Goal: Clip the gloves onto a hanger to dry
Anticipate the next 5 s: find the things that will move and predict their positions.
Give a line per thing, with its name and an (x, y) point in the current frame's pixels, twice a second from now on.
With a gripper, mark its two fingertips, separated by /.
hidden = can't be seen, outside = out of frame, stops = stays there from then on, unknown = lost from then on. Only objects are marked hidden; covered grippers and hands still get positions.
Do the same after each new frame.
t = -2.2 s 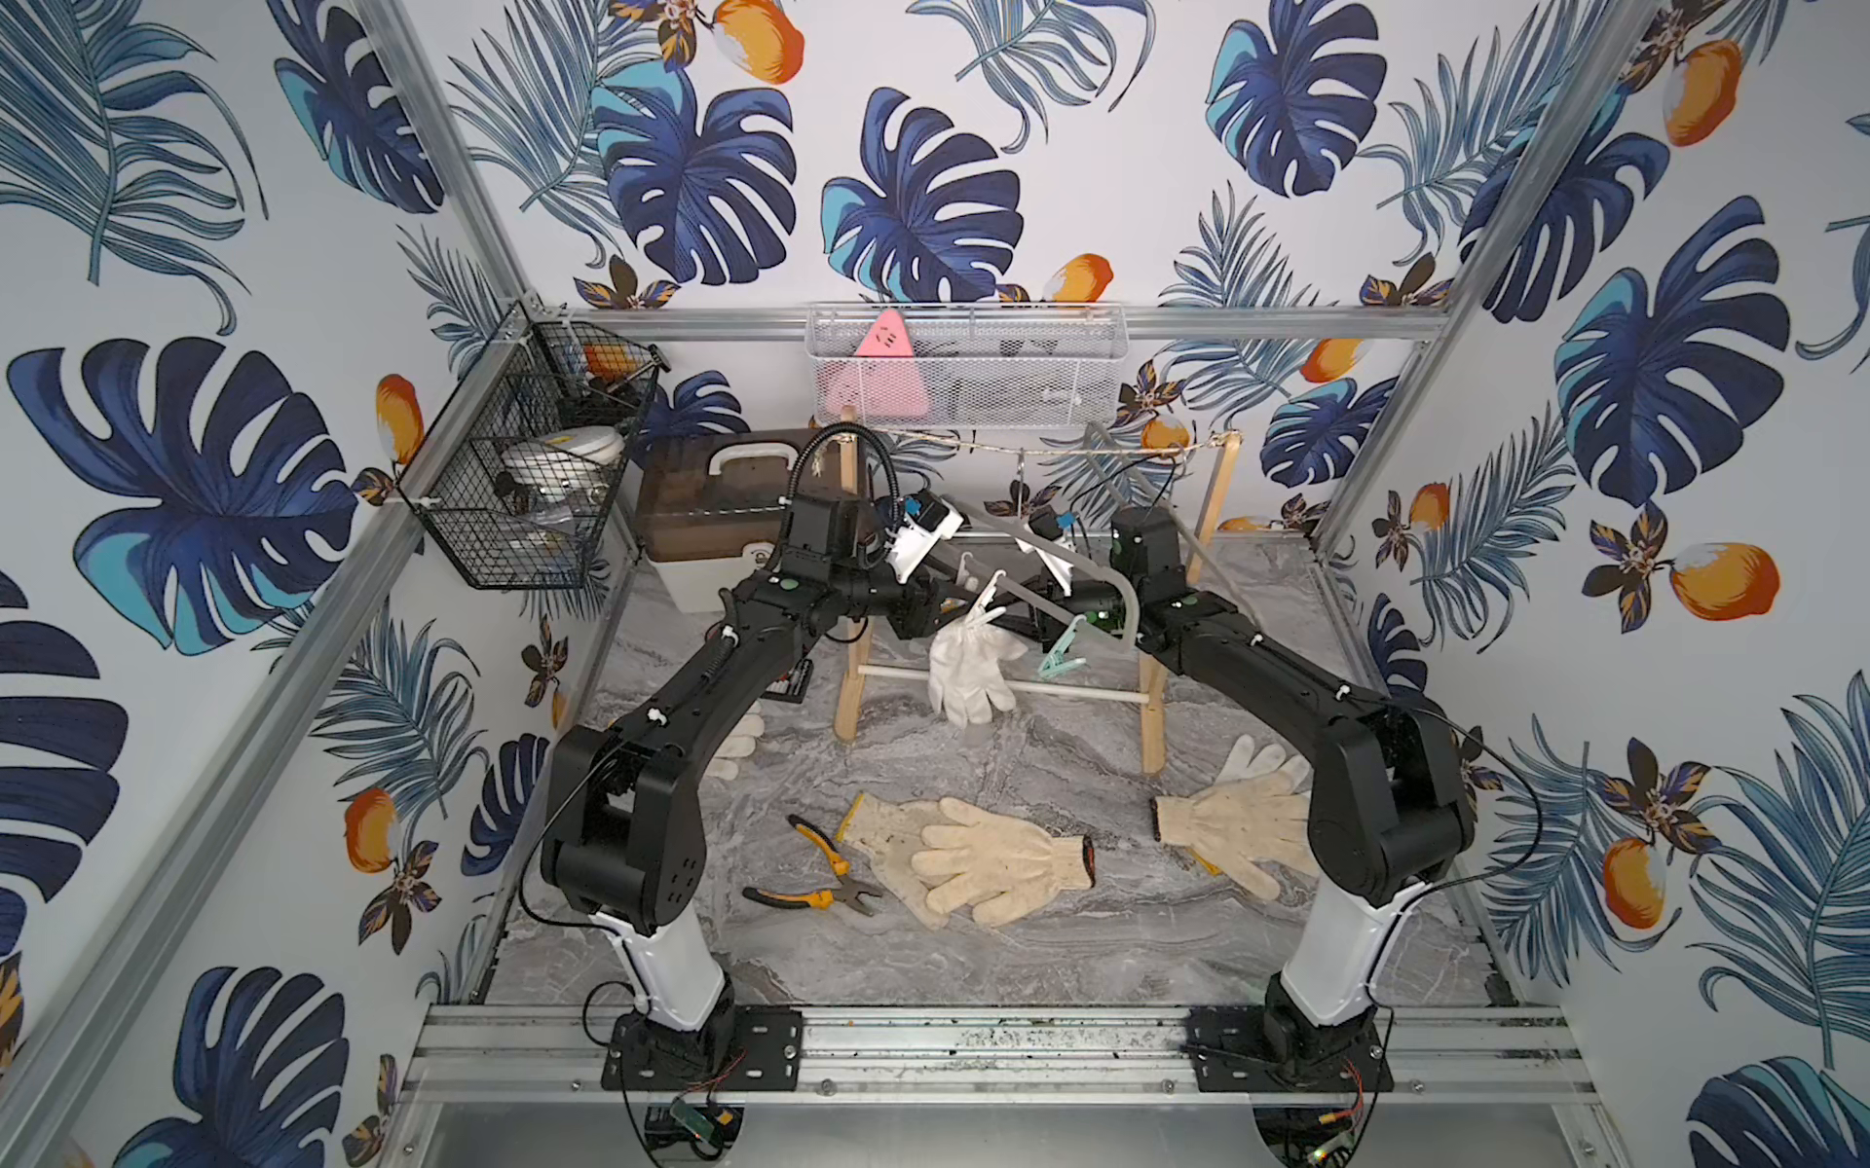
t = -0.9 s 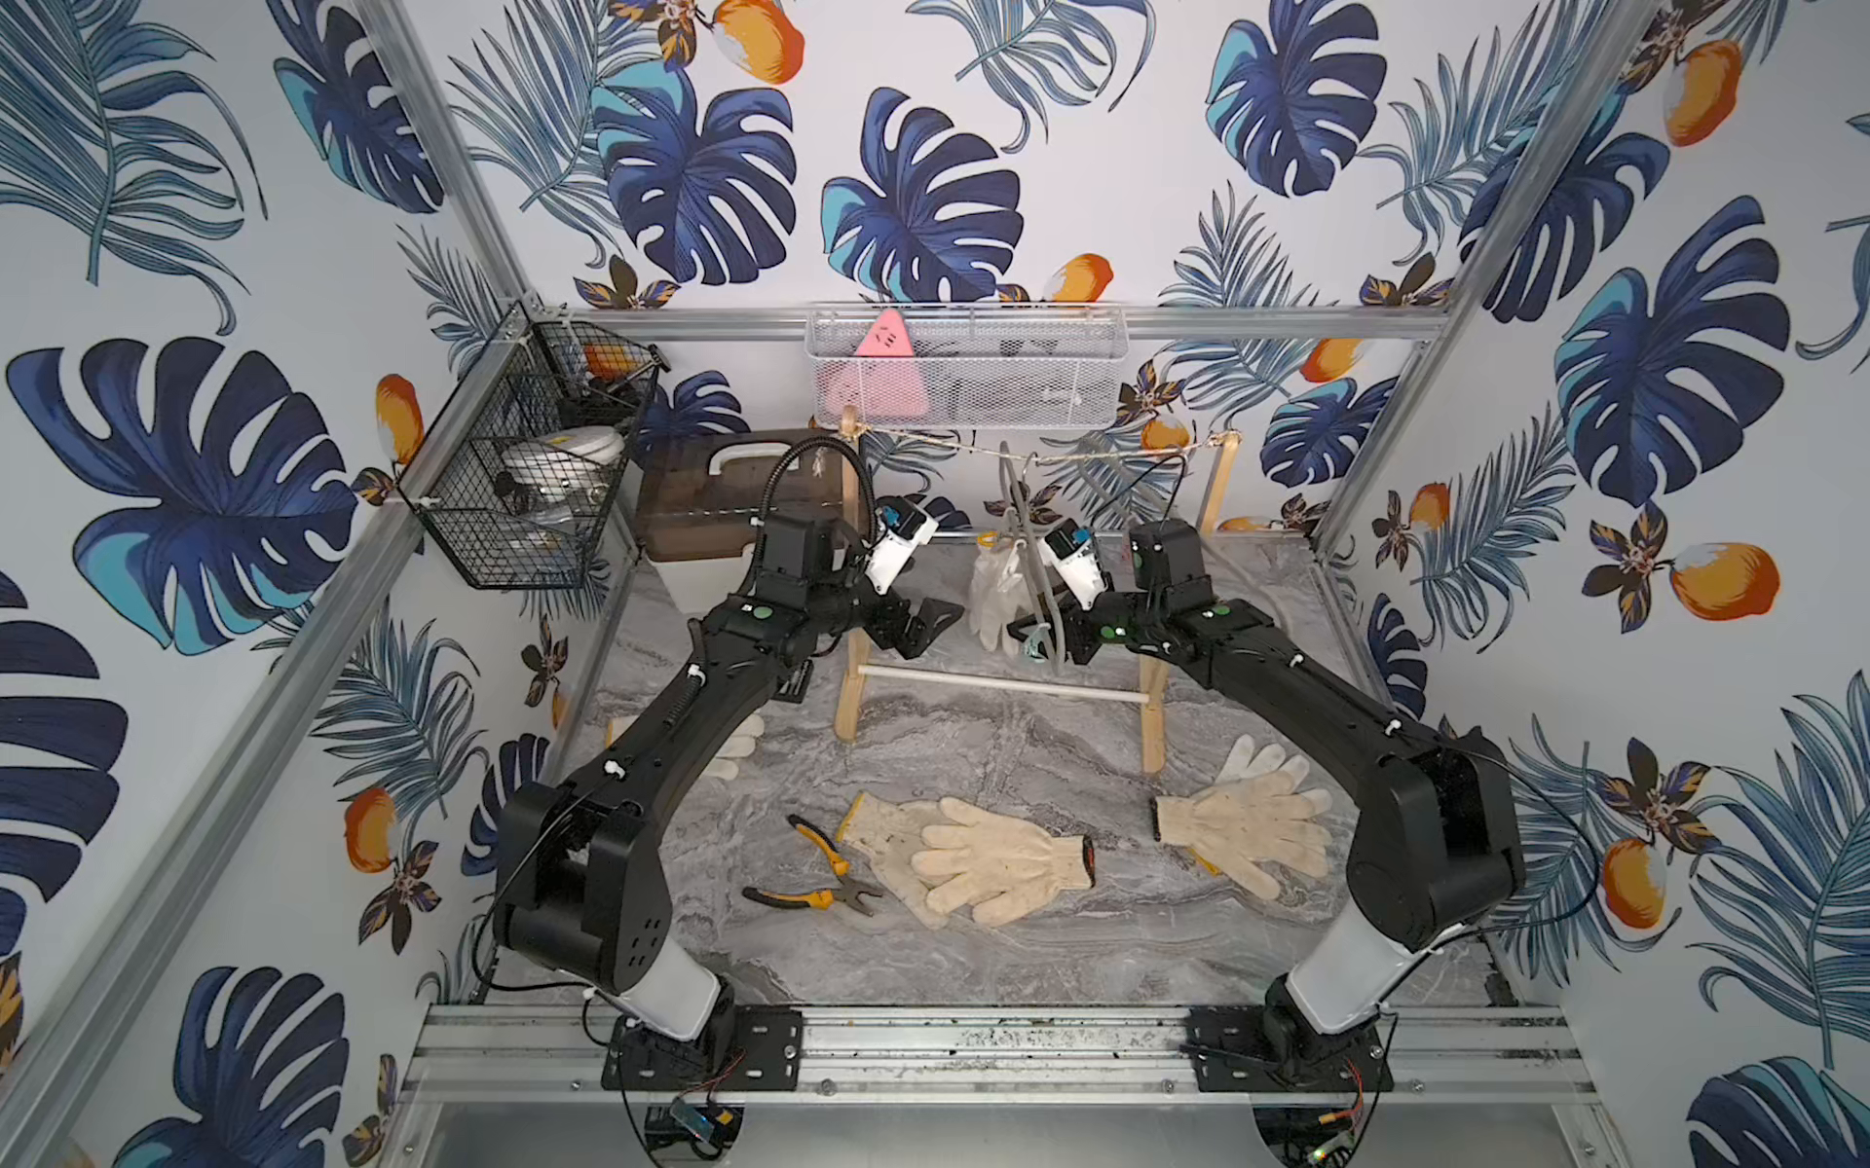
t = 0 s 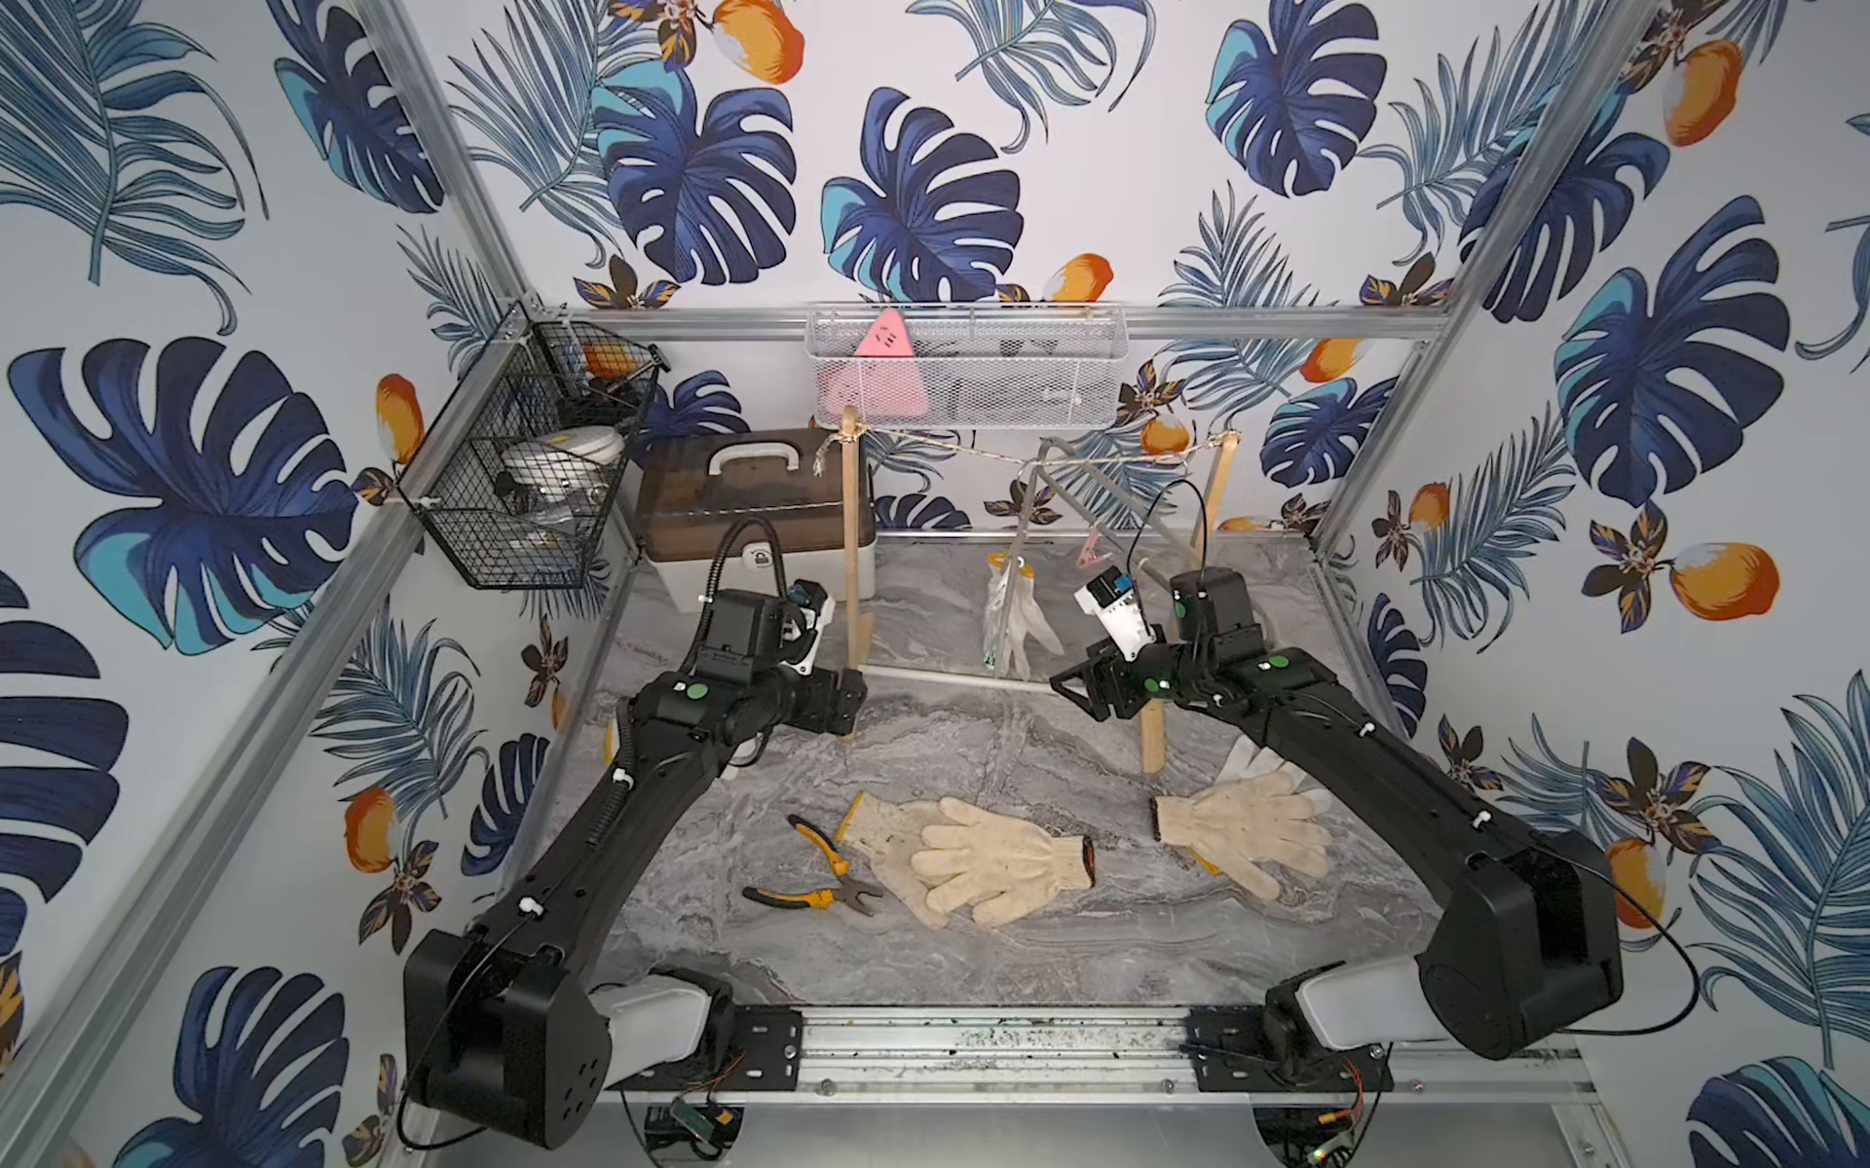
white glove with yellow cuff: (701, 739) (701, 739) (698, 733) (701, 733) (701, 733) (700, 745) (739, 729) (864, 728) (995, 801) (1019, 807) (1046, 803)
grey hanger with coloured clips: (1075, 534) (1046, 561) stops
robot's left gripper: (799, 677)/(865, 693) (633, 748)/(692, 722) (606, 752)/(647, 720) (623, 763)/(652, 739) (641, 741)/(644, 739) (658, 707)/(662, 705) (709, 689)/(713, 688) (846, 694)/(849, 696) (986, 788)/(988, 792) (1001, 780)/(1003, 784) (991, 742)/(1024, 800)
robot's right gripper: (1053, 682)/(1088, 654) (1067, 732)/(1106, 702) (1070, 729)/(1113, 699) (1070, 729)/(1113, 700) (1071, 725)/(1116, 696) (1069, 732)/(1115, 705) (1075, 735)/(1121, 708) (1088, 765)/(1123, 739) (1047, 784)/(1065, 759) (1041, 759)/(1044, 756) (1058, 761)/(1059, 759)

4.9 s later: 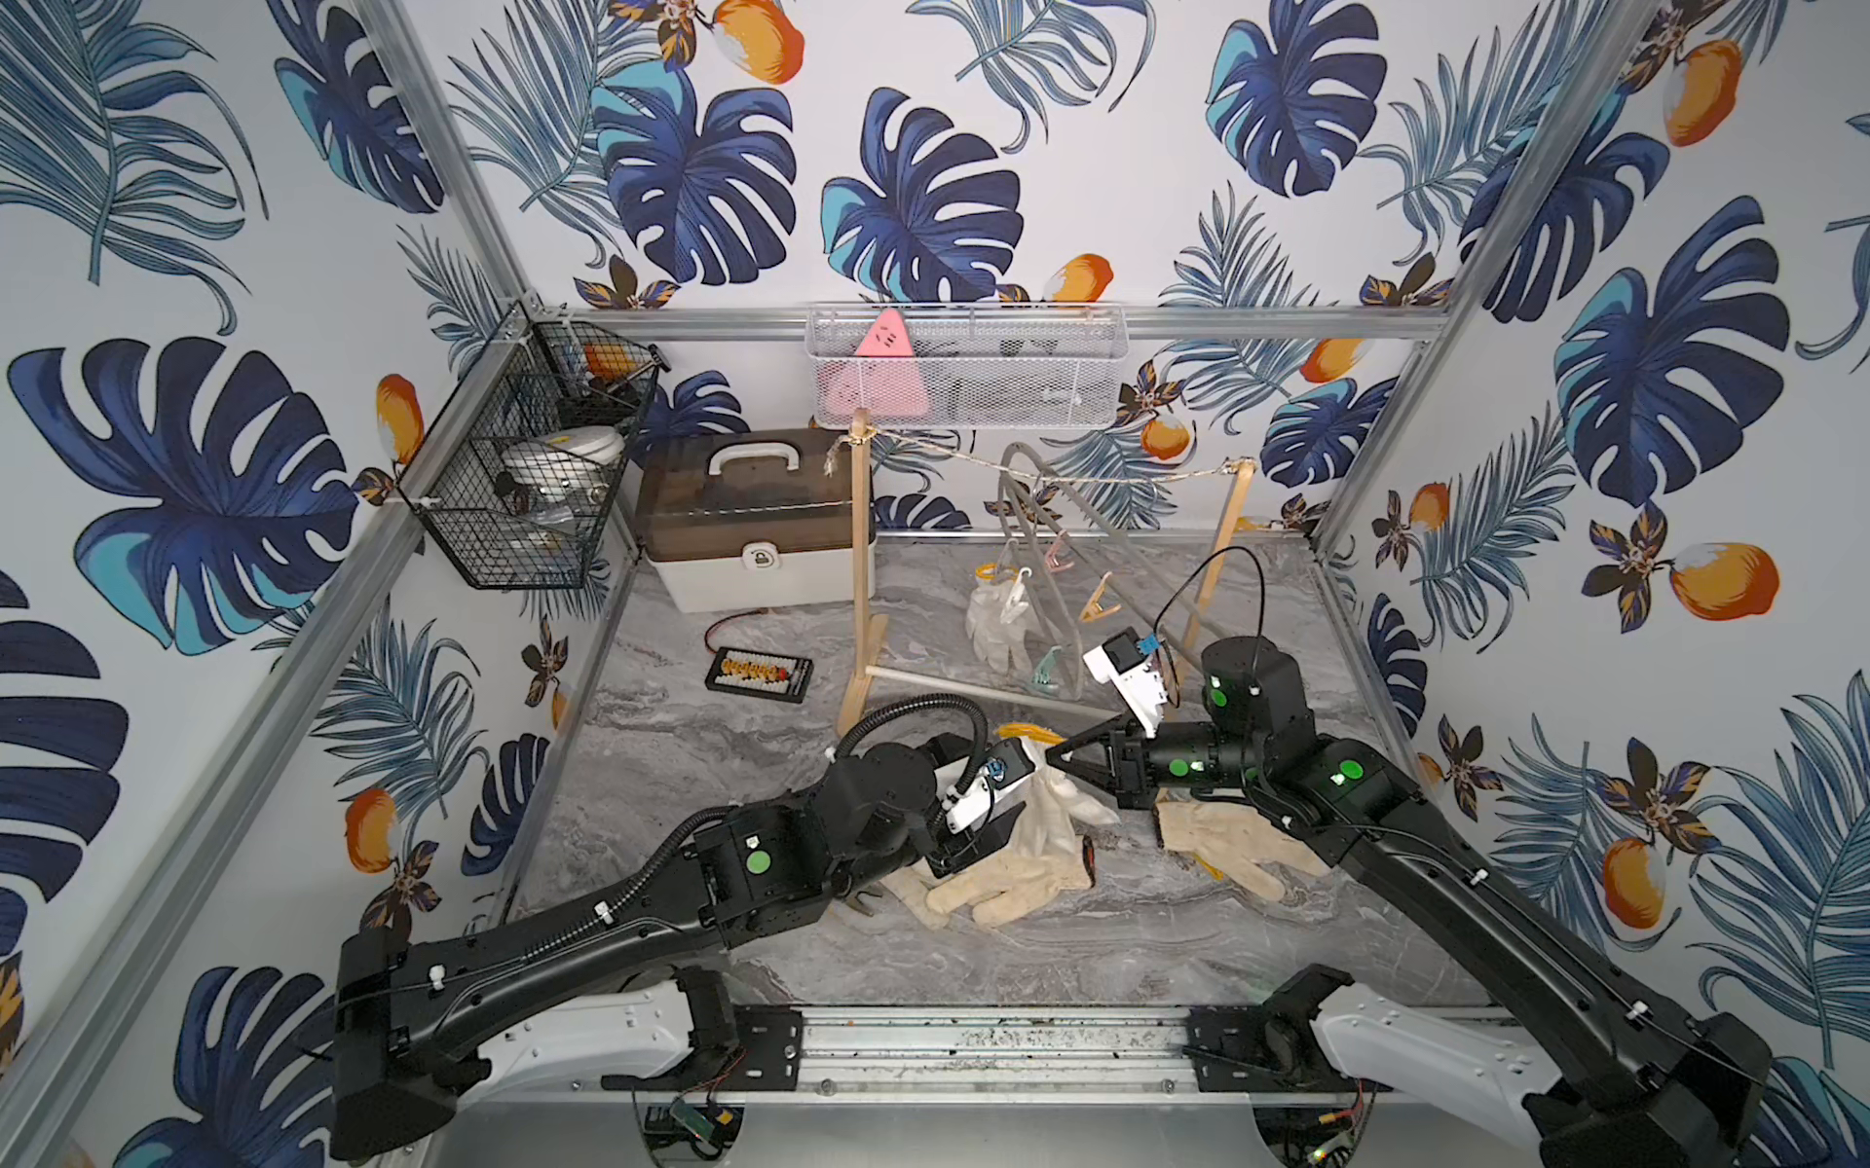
white glove with yellow cuff: (1040, 809) (1068, 781) (1096, 753) (1105, 739) (1100, 736) (1080, 734) (1039, 725) (1014, 715) (1017, 710) (1026, 707) (1020, 692)
robot's left gripper: (991, 749)/(1022, 806) (958, 664)/(999, 708) (997, 595)/(1035, 637) (1008, 583)/(1038, 621) (1021, 588)/(1039, 612) (1029, 596)/(1037, 607) (1034, 612)/(1040, 623) (1034, 621)/(1038, 632) (1033, 625)/(1038, 635) (1031, 625)/(1037, 640) (1019, 606)/(1036, 641)
robot's right gripper: (1049, 756)/(1049, 754) (1087, 744)/(1089, 742) (1106, 709)/(1108, 707) (1104, 698)/(1106, 696) (1100, 693)/(1102, 691) (1088, 693)/(1090, 692) (1045, 688)/(1046, 686) (1029, 679)/(1031, 677) (1030, 670)/(1031, 668) stops

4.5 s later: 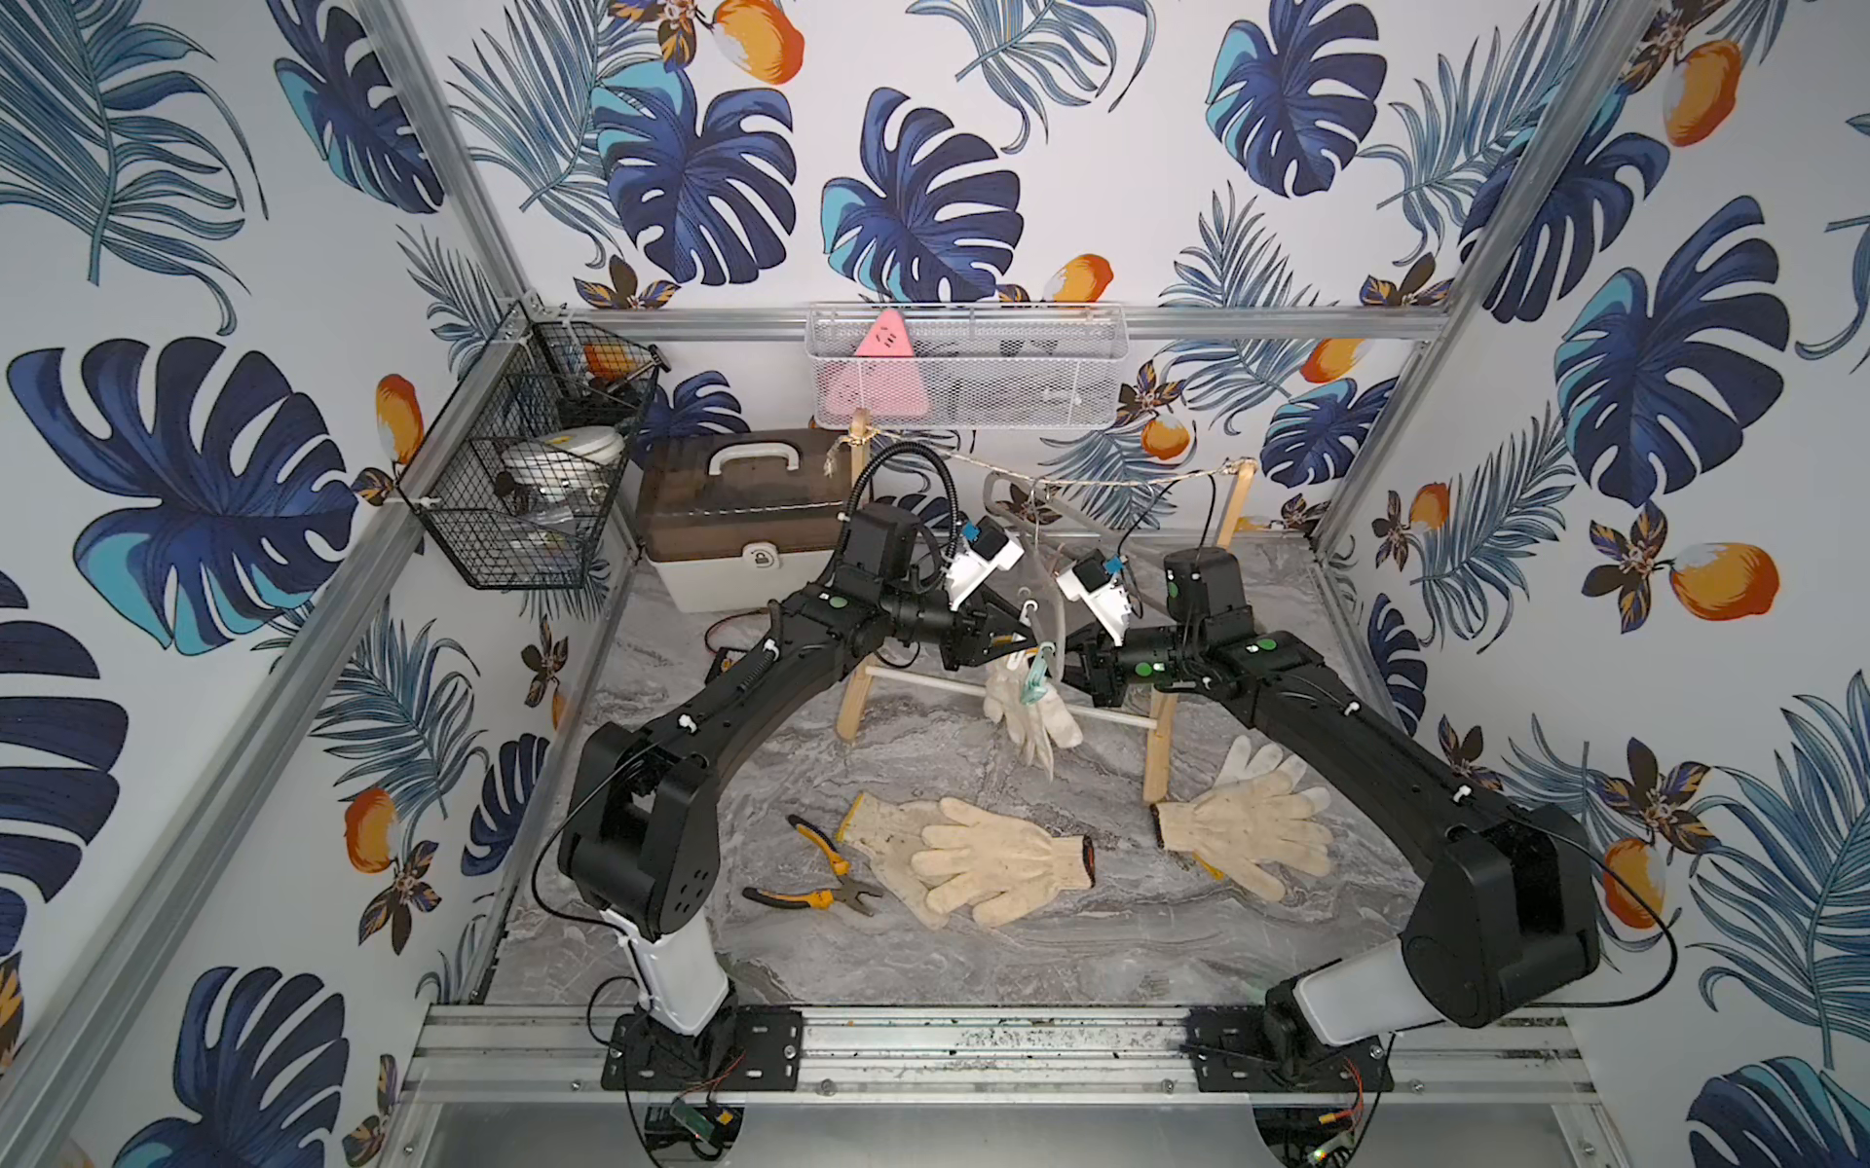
white glove with yellow cuff: (1008, 619) (1006, 623) (1004, 622) (1002, 616) (1000, 618) (997, 620) stops
white glove with yellow cuff: (1026, 707) (1020, 692) (1010, 672) (997, 649) stops
beige glove with dark cuff: (1002, 861) (1002, 861) (1002, 861) (1002, 861) (1002, 861) (1002, 861) (1002, 861) (1002, 861) (1002, 861) (995, 850) (1000, 798)
robot's left gripper: (1031, 625)/(1037, 640) (1019, 606)/(1036, 641) (956, 629)/(989, 672) (850, 753)/(896, 767) (874, 798)/(922, 815) (1026, 870)/(1064, 917) (1060, 872)/(1092, 923) (1053, 852)/(1083, 896) (1064, 876)/(1067, 880) (1061, 835)/(1064, 839) (1049, 757)/(1051, 760)
robot's right gripper: (1031, 663)/(1032, 661) (1029, 665)/(1035, 656) (1046, 687)/(1069, 659) (1076, 739)/(1111, 708) (1085, 754)/(1124, 726) (1104, 759)/(1153, 735) (1129, 749)/(1183, 731) (1133, 750)/(1186, 733) (1133, 750)/(1185, 733) (1118, 756)/(1160, 737) (1099, 752)/(1111, 727)

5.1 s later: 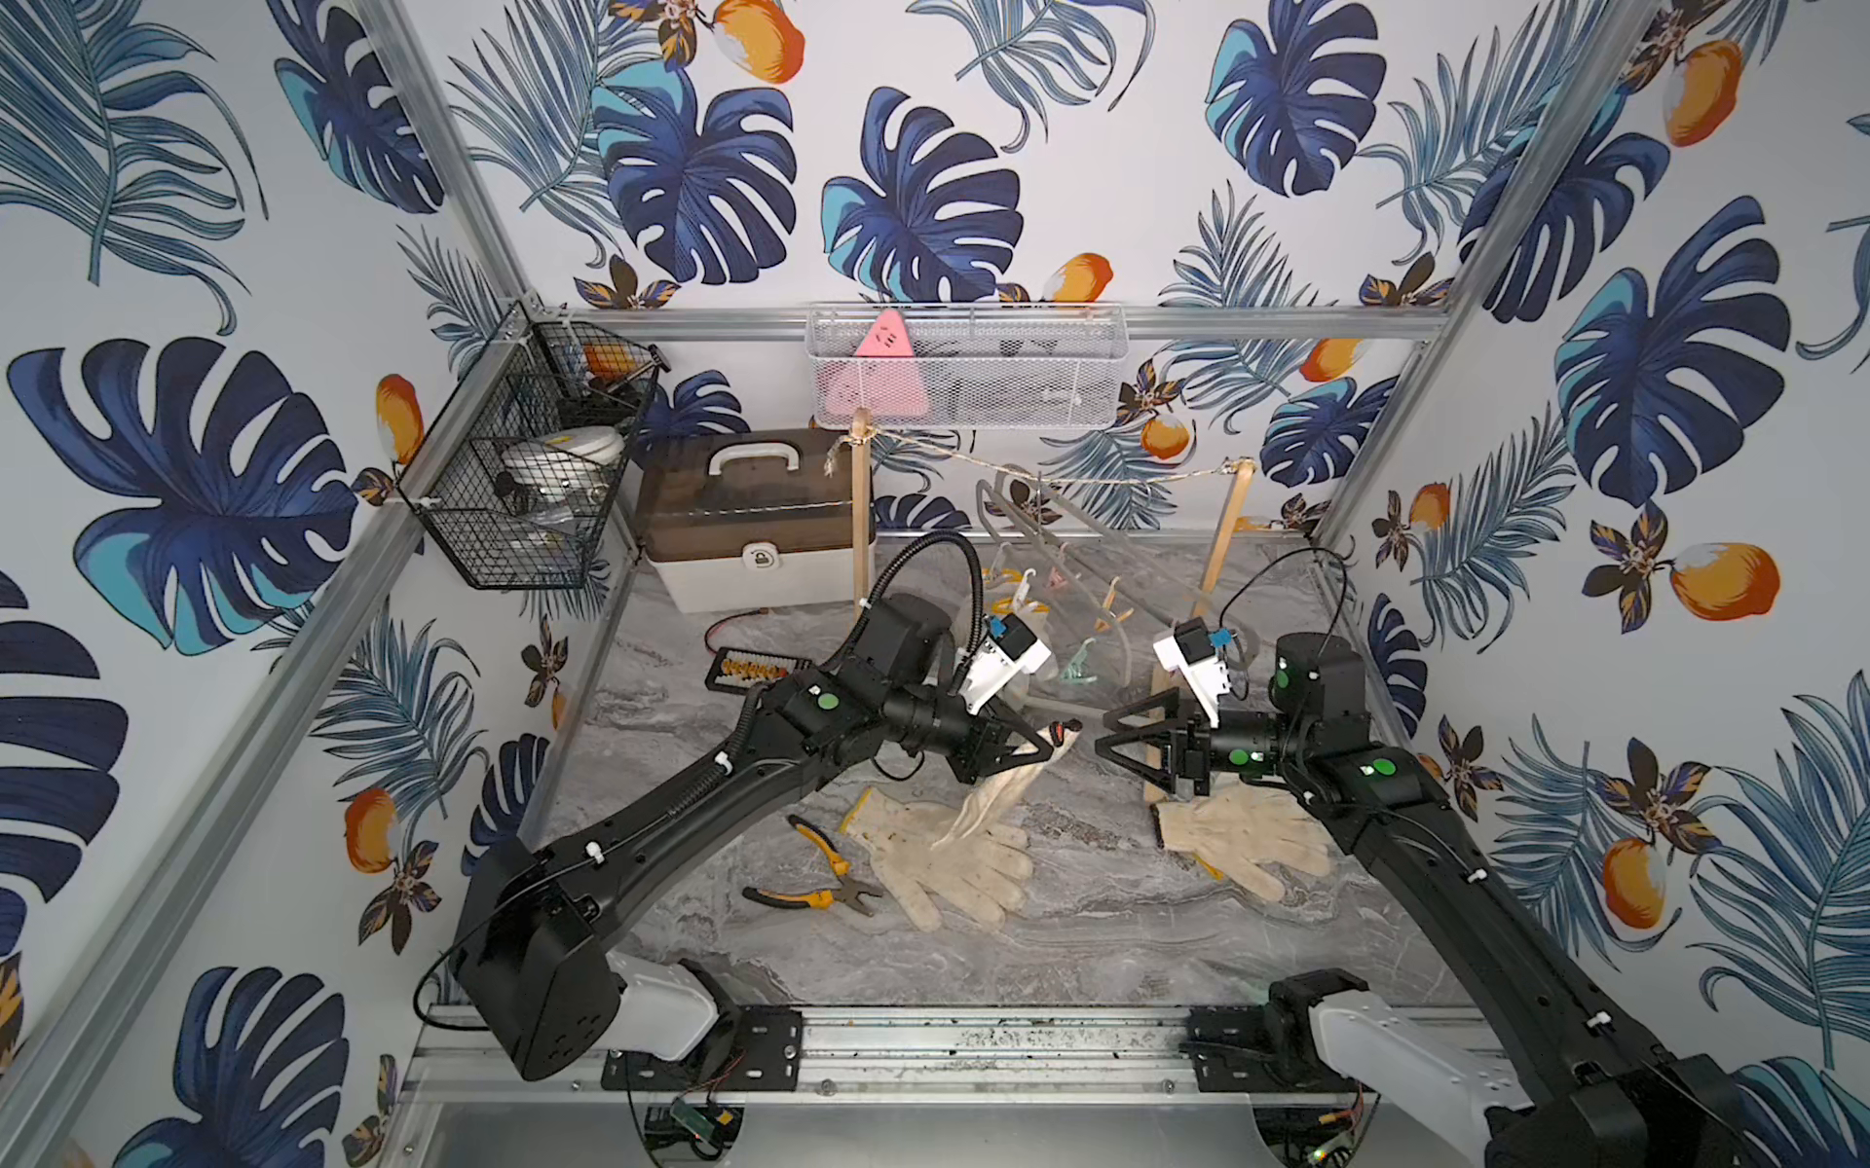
beige glove with dark cuff: (1002, 785) (1009, 783) (1030, 776) (1072, 776) (1092, 772) (1110, 766) (1109, 764) (1105, 763) (1102, 763) (1099, 765) (1078, 762)
robot's left gripper: (1048, 750)/(1050, 753) (1053, 738)/(1054, 740) (1049, 732)/(1055, 740) (1004, 677)/(1036, 715) (1052, 664)/(1082, 723) (1092, 655)/(1118, 715) (1085, 648)/(1115, 695) (1081, 631)/(1116, 674) (1089, 644)/(1112, 674) (1089, 653)/(1100, 667) (1083, 659)/(1091, 670)
robot's right gripper: (1097, 745)/(1104, 721) (1074, 736)/(1074, 720) (1069, 723)/(1069, 721) (1090, 737)/(1090, 734) (1109, 736)/(1111, 733) (1116, 719)/(1117, 717) (1117, 706)/(1119, 704) (1117, 723)/(1119, 721) (1115, 725)/(1118, 723) (1114, 727)/(1116, 725) (1093, 721)/(1095, 719)

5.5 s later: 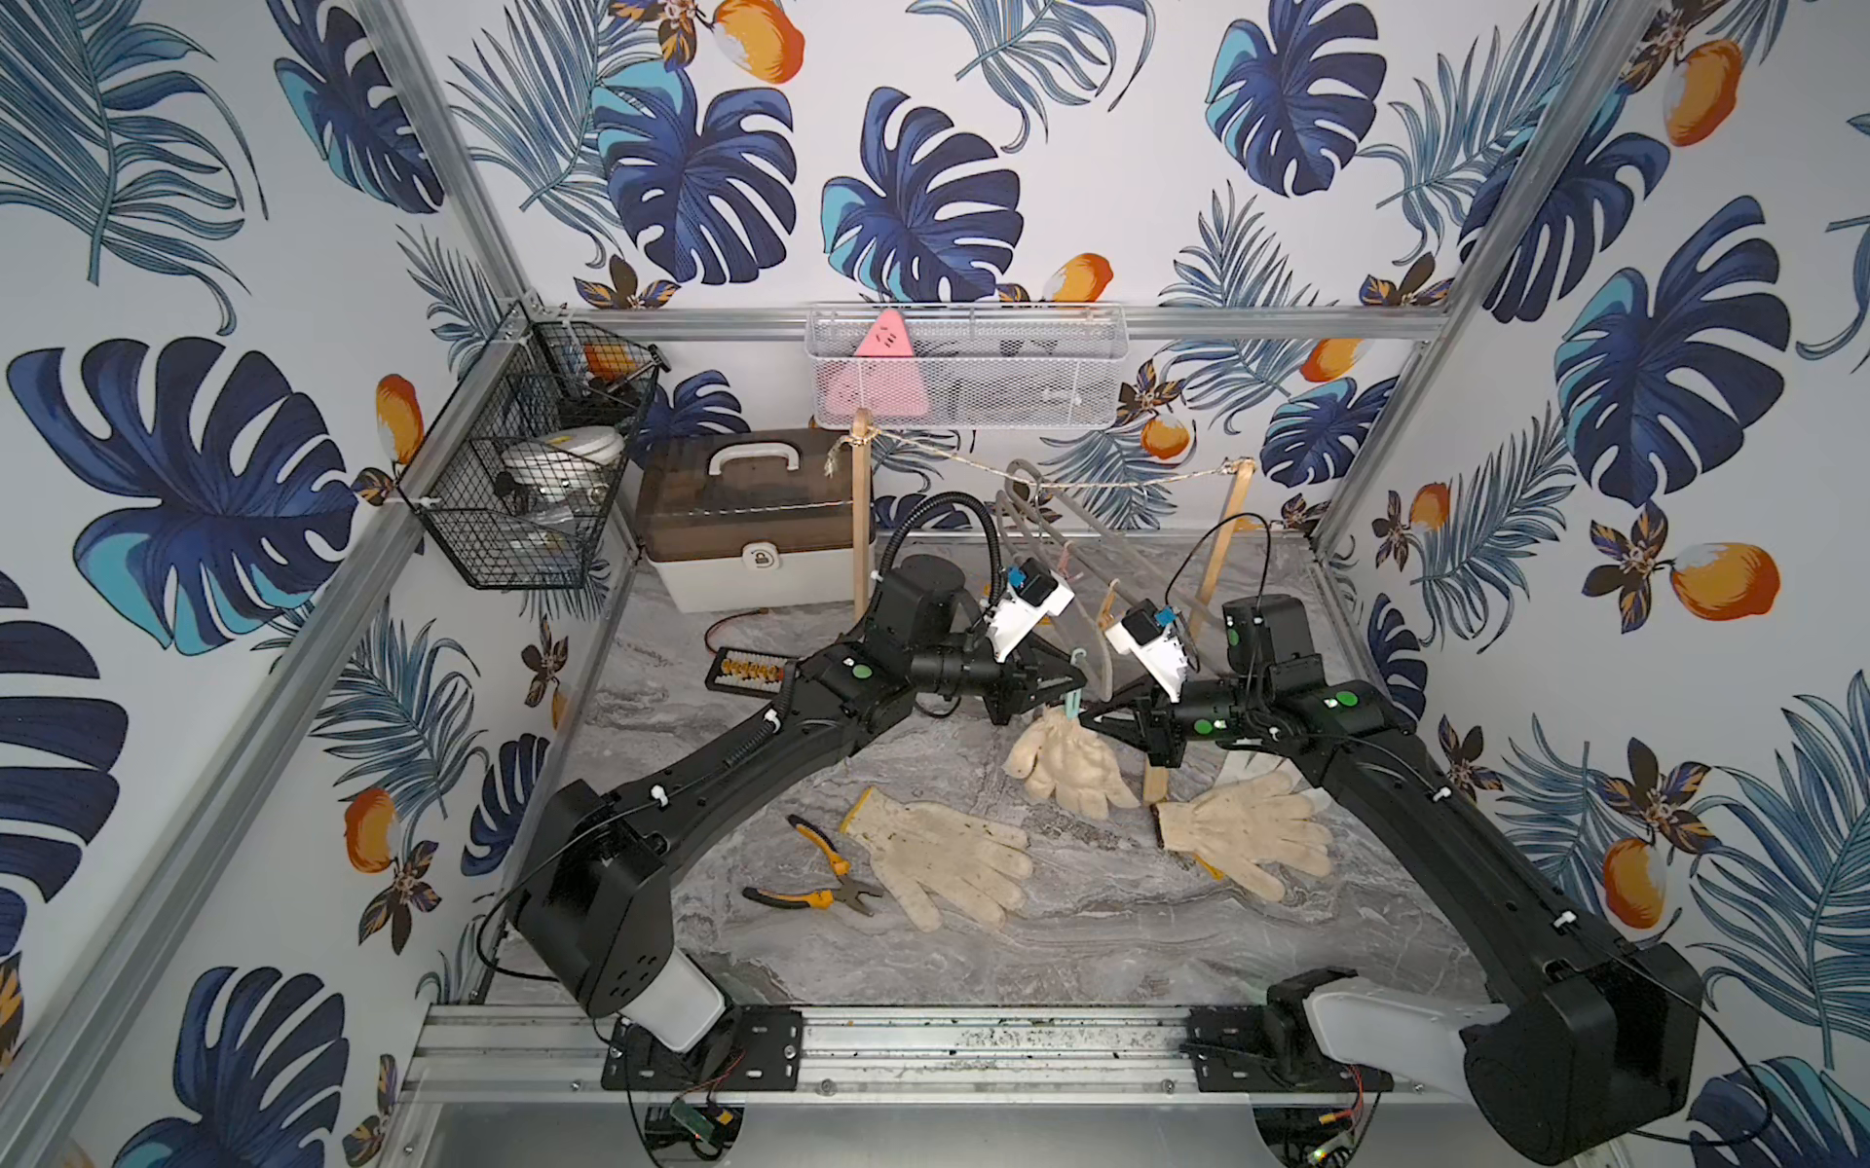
white glove with yellow cuff: (993, 622) (993, 622) (995, 622) (996, 622) (996, 622) (996, 622) (997, 619) (998, 615) (999, 610) (999, 594) (1013, 584)
beige glove with dark cuff: (1069, 756) (1069, 759) (1068, 759) (1062, 752) (1063, 752) (1061, 757) (1055, 747) (1046, 727) (1037, 707) (1045, 716) (1027, 715)
robot's left gripper: (1079, 669)/(1085, 679) (1080, 670)/(1086, 680) (1074, 668)/(1082, 685) (1069, 665)/(1077, 679) (1070, 669)/(1073, 675) (1067, 668)/(1070, 675) (1048, 648)/(1065, 683) (1017, 651)/(1044, 692) (1034, 627)/(1082, 655) (1049, 639)/(1110, 666) (1008, 641)/(1040, 656)

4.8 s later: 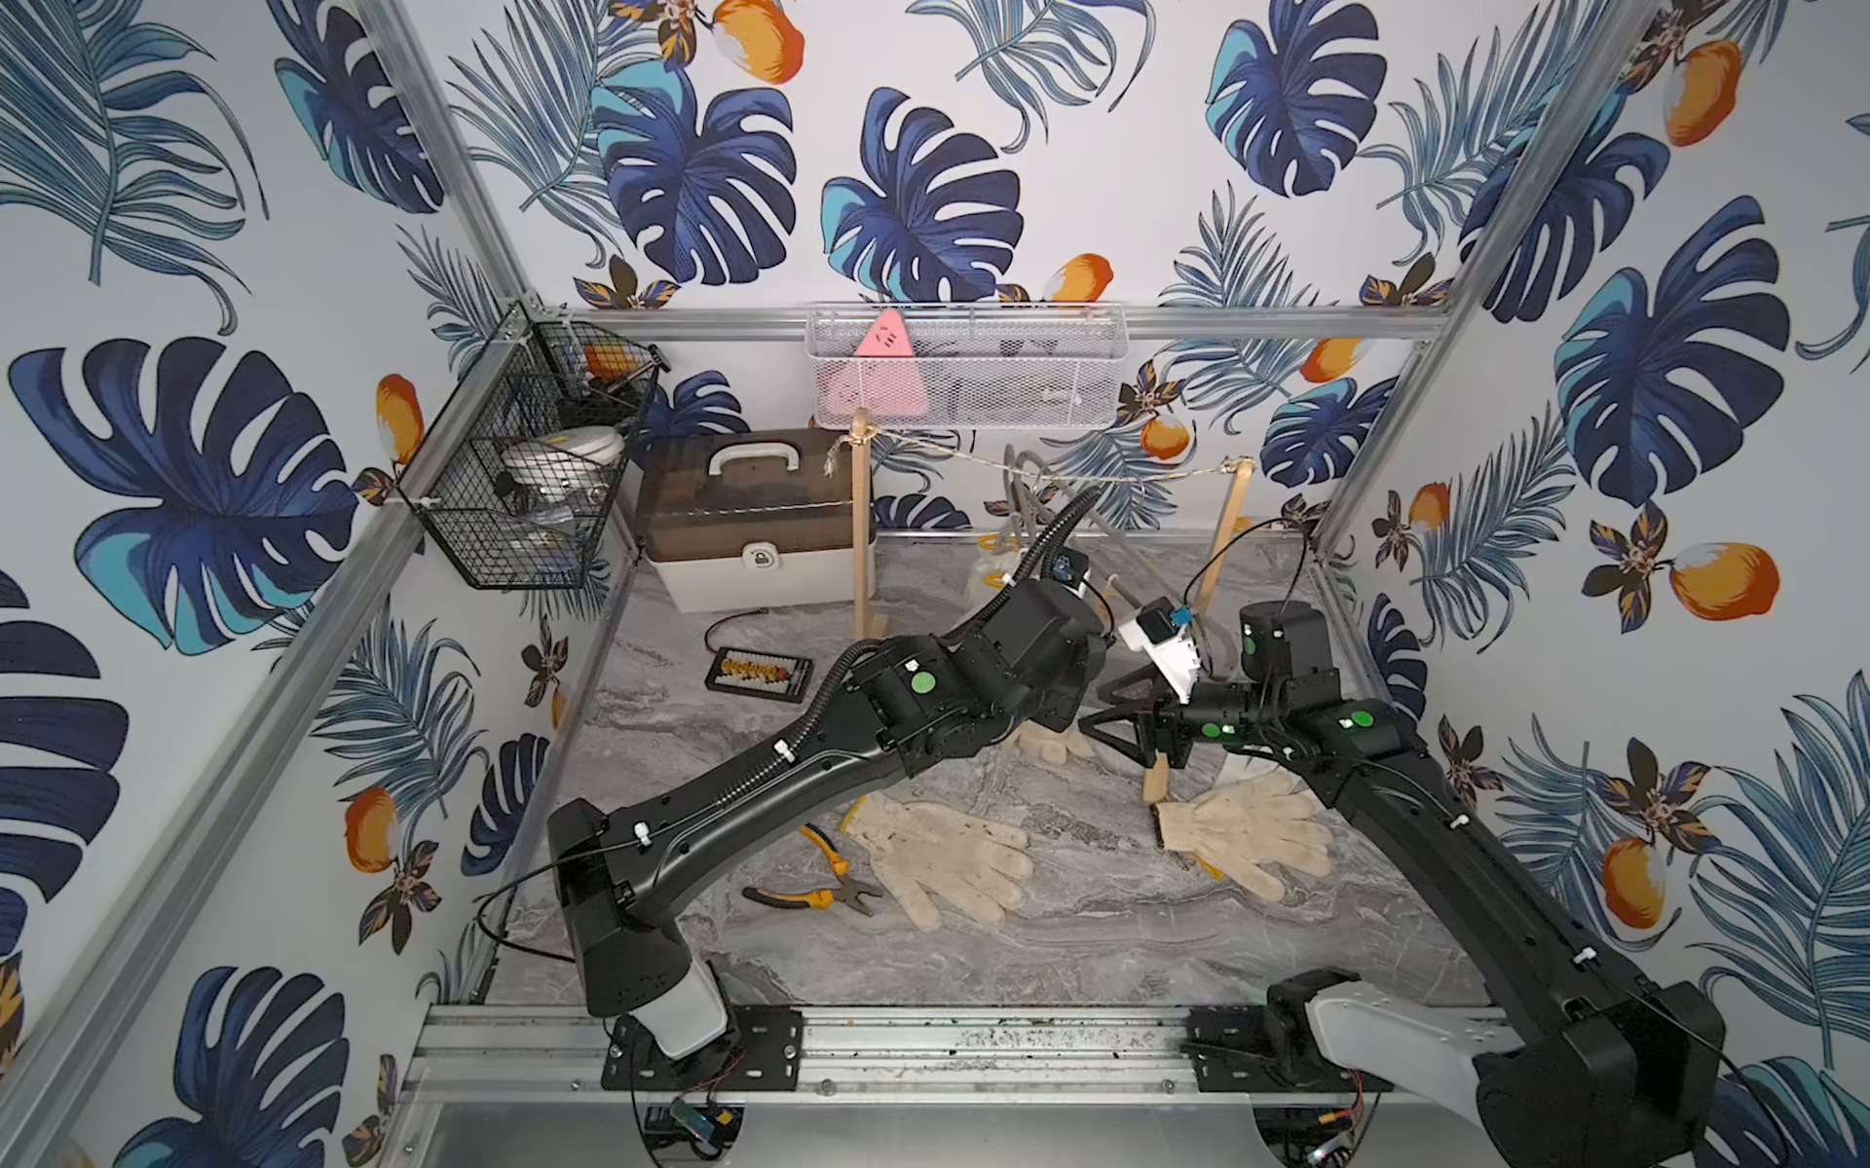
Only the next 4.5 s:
white glove with yellow cuff: (999, 584) (1034, 593) (1011, 593) (932, 572) (904, 561) (953, 572) (921, 568) (917, 575) (936, 588) (951, 590)
white glove with yellow cuff: hidden hidden (988, 604) (912, 599) (882, 594) (923, 593) (894, 593) stops
beige glove with dark cuff: (1049, 721) (988, 721) (961, 710) (877, 692) (851, 687) (885, 686) (869, 688) (857, 682) (843, 673) (829, 662)
grey hanger with coloured clips: (1066, 555) (1066, 543) (1052, 540) (1017, 537) (1003, 537) (1020, 546) (1009, 546) (1002, 551) (986, 553) (959, 552)
wooden drying rack: (1031, 607) (1031, 607) (1031, 607) (1031, 607) (1004, 596) stops
robot's left gripper: (1027, 643)/(1078, 665) (985, 639)/(989, 641) (936, 619)/(941, 621) (856, 602)/(861, 604) (812, 593)/(818, 594) (797, 597)/(827, 606) (789, 597)/(846, 614) (799, 615)/(867, 640) (801, 625)/(868, 650) (782, 622)/(854, 645)
robot's right gripper: (1080, 724)/(1097, 695) (1080, 725)/(1097, 696) (1082, 735)/(1099, 705) (1079, 735)/(1096, 706) (1050, 760)/(1065, 728) (1004, 814)/(1017, 775) (935, 856)/(954, 827) (871, 822)/(894, 798) (859, 806)/(881, 783) (878, 813)/(879, 812)

